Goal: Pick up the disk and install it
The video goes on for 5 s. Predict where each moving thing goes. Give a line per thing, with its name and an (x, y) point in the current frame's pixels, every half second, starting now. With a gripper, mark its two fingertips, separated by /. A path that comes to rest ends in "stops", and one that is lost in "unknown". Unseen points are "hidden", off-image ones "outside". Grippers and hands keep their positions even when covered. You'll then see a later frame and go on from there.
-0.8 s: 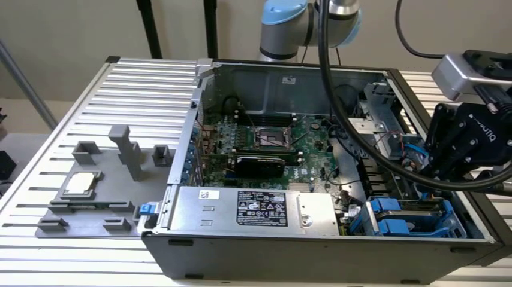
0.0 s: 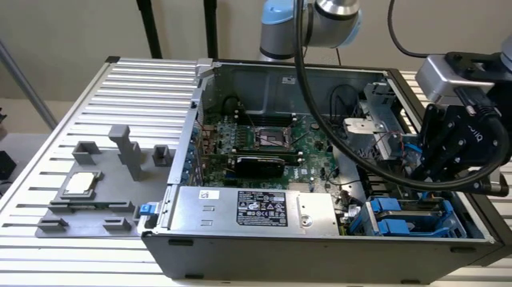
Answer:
gripper: (437, 190)/(437, 190) (434, 190)/(434, 190) (433, 190)/(433, 190) (434, 192)/(434, 192) (434, 194)/(434, 194) (433, 196)/(433, 196) (432, 198)/(432, 198) stops

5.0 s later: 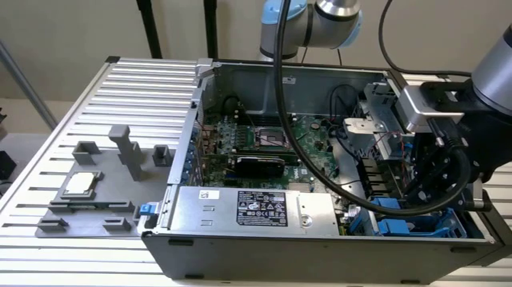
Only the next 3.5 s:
gripper: (433, 201)/(433, 201) (432, 201)/(432, 201) (431, 202)/(431, 202) (431, 202)/(431, 202) (425, 173)/(450, 227) (425, 170)/(451, 224) (420, 168)/(445, 223) (417, 168)/(441, 223)

